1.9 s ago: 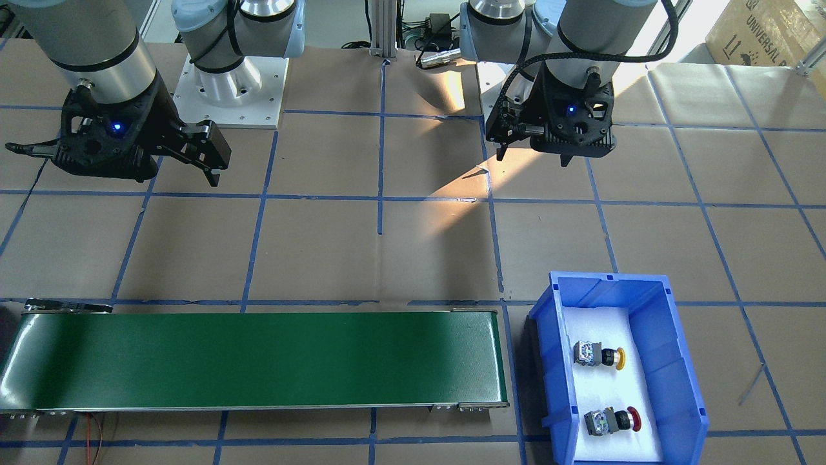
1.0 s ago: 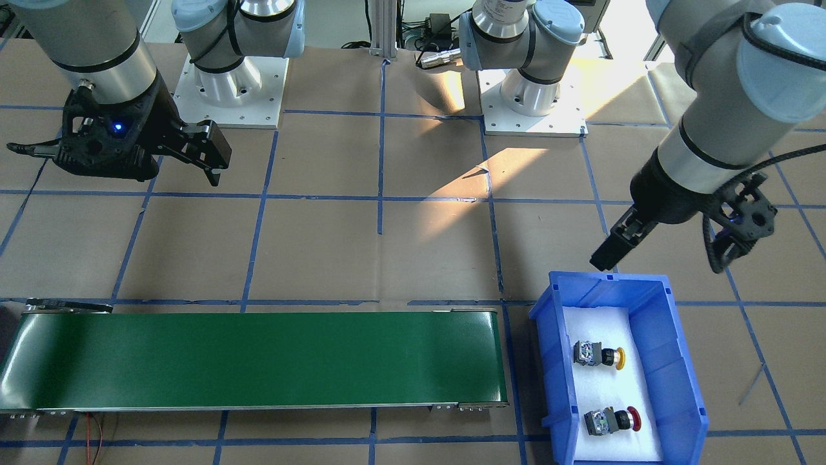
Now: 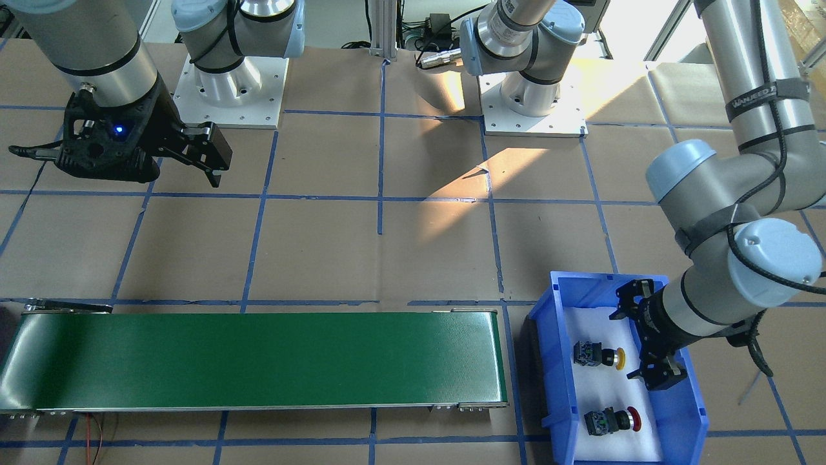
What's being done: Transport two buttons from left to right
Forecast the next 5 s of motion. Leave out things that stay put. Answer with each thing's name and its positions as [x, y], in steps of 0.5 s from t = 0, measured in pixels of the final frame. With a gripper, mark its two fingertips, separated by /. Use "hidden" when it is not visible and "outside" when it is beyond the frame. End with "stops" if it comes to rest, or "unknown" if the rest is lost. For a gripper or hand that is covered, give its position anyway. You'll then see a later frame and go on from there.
yellow push button: [600, 355] [601, 357] [601, 359] [594, 353] [579, 339] [543, 327] [499, 338] [460, 347] [451, 347] [442, 346] [434, 347]
robot's left gripper: [617, 317]/[634, 371] [601, 339]/[616, 390] [593, 341]/[606, 388] [597, 354]/[602, 375] [608, 331]/[610, 353] [542, 318]/[529, 334] [484, 330]/[464, 337] [470, 338]/[448, 343] [479, 317]/[433, 328] [561, 297]/[518, 327] [621, 305]/[616, 358]

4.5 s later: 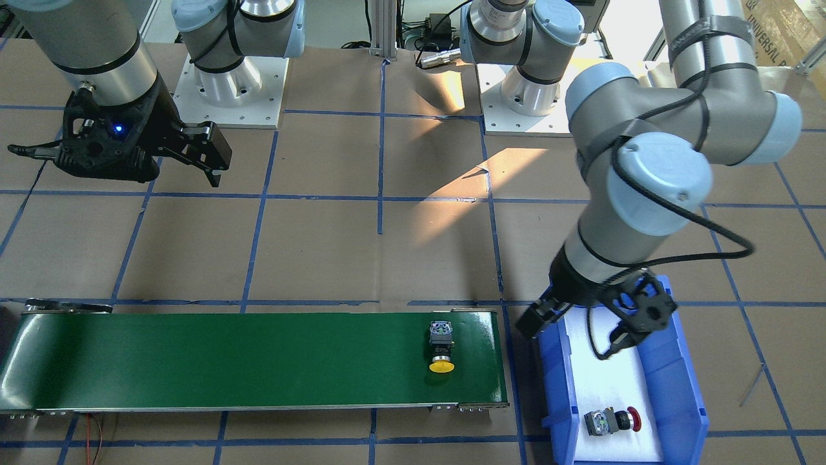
yellow push button: [441, 346] [434, 347] [427, 347] [418, 347] [409, 347] [401, 347] [392, 347] [385, 347] [377, 347] [369, 347] [361, 347]
red push button: [613, 421] [613, 421] [613, 421] [613, 421] [613, 419] [613, 408] [613, 397] [598, 366] [561, 345] [515, 340] [468, 334]
robot's left gripper: [567, 297]/[526, 329] [622, 308]/[620, 362] [617, 359]/[636, 414] [613, 383]/[636, 438] [608, 391]/[629, 444] [605, 404]/[616, 433] [607, 398]/[615, 422] [615, 352]/[620, 377] [541, 331]/[531, 352] [463, 325]/[440, 332] [470, 324]/[448, 325]

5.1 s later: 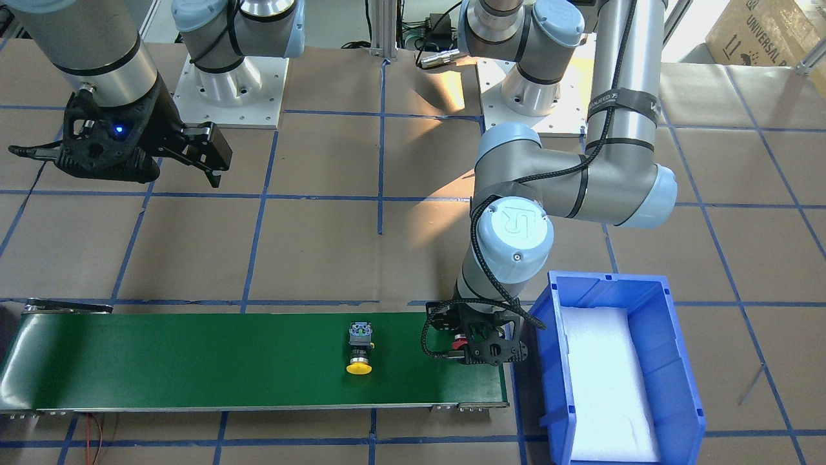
yellow push button: [360, 347] [352, 347] [344, 348] [337, 349] [327, 349] [318, 349] [310, 349] [301, 349] [293, 349] [285, 349] [277, 349]
red push button: [461, 333] [466, 335] [464, 336] [463, 338] [456, 338] [448, 338] [440, 338] [433, 338] [425, 338] [416, 338] [408, 338]
robot's left gripper: [474, 325]/[452, 327] [482, 330]/[459, 332] [481, 335]/[459, 336] [484, 335]/[454, 337] [516, 287]/[460, 290] [555, 201]/[497, 203] [571, 160]/[512, 158] [568, 146]/[510, 144] stops

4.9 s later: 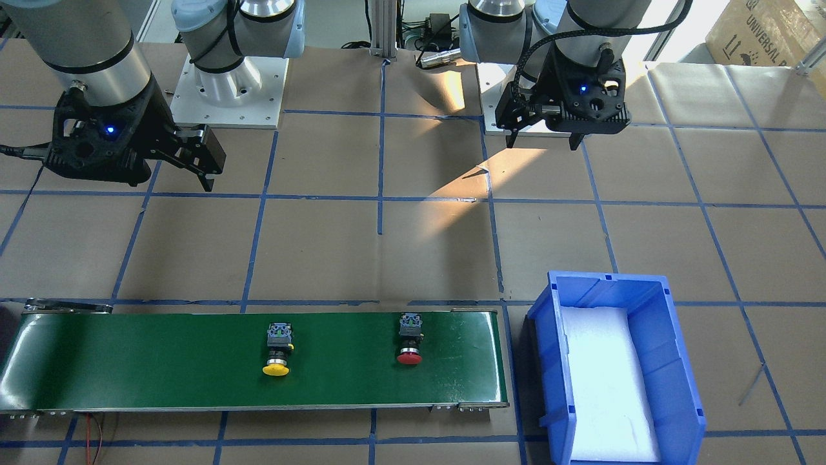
yellow push button: [277, 349] [270, 349] [262, 349] [254, 350] [246, 350] [238, 350] [230, 350] [222, 350] [214, 350] [206, 350] [198, 350]
red push button: [409, 338] [401, 338] [394, 338] [387, 338] [379, 339] [372, 339] [364, 340] [356, 340] [349, 340] [341, 340] [333, 340]
robot's right gripper: [208, 186]/[140, 181] [209, 191]/[141, 187] [206, 202]/[138, 198] [200, 204]/[133, 202] [181, 211]/[113, 212] [92, 288]/[20, 290] [95, 316]/[31, 318] [113, 300]/[52, 302] [115, 308]/[52, 309] stops

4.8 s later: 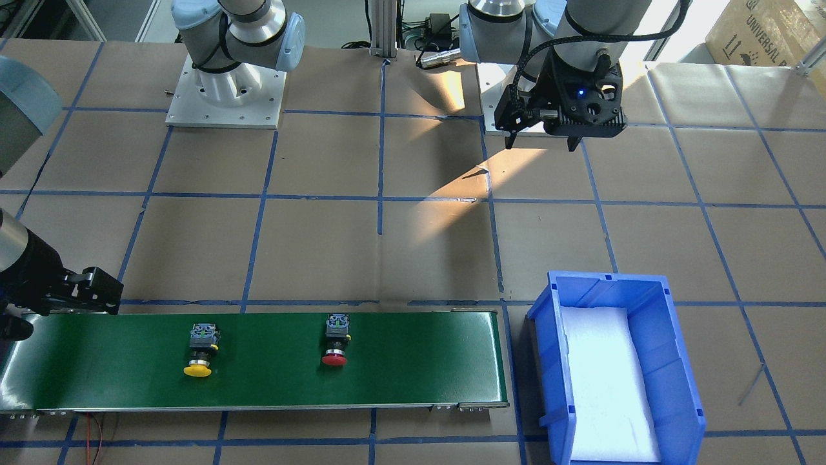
yellow push button: [201, 350] [193, 350] [185, 350] [177, 350] [170, 350] [163, 350] [145, 354] [76, 348] hidden hidden hidden
red push button: [336, 340] [328, 340] [321, 340] [314, 340] [306, 340] [299, 341] [291, 340] [284, 340] [276, 341] [268, 341] [261, 341]
robot's right gripper: [115, 310]/[52, 311] [115, 314]/[51, 315] [121, 328]/[58, 327] [160, 345]/[100, 345] [182, 347]/[124, 347] [189, 343]/[137, 344] [170, 348]/[145, 349] [100, 345]/[72, 347] outside outside outside

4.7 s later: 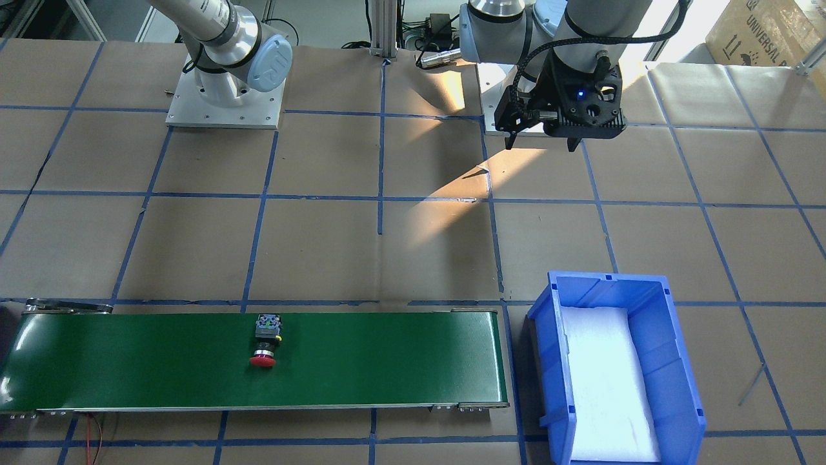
red push button: [266, 341] [259, 341] [251, 341] [243, 341] [235, 341] [227, 341] [219, 341] [211, 341] [202, 341] [194, 341] [186, 341]
robot's right gripper: outside outside outside outside outside [7, 285]/outside [108, 326]/[42, 328] [128, 333]/[63, 335] [141, 336]/[80, 338] stops

